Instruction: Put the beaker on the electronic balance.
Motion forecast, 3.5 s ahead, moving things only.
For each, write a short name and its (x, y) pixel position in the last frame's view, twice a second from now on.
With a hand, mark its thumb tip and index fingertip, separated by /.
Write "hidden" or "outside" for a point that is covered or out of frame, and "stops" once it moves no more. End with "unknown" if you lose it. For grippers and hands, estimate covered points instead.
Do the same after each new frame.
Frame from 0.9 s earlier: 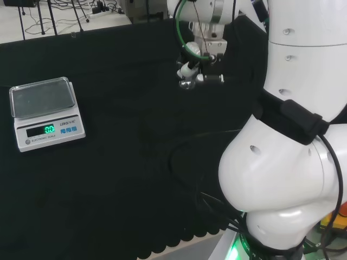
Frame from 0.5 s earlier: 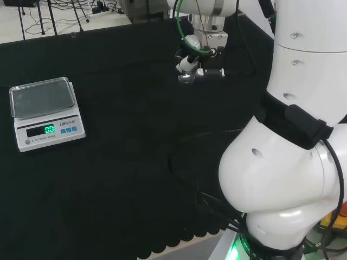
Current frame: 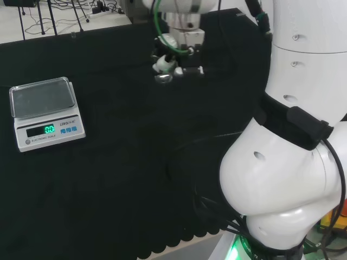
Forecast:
clear glass beaker: (161, 68) (128, 67) (95, 70) (69, 75) (56, 80) (54, 85) stops
robot hand: (156, 71)/(155, 55) (122, 71)/(120, 54) (89, 76)/(85, 57) (61, 81)/(57, 61) (48, 86)/(44, 66) (46, 91)/(42, 71) (45, 94)/(40, 72) (43, 90)/(35, 57)

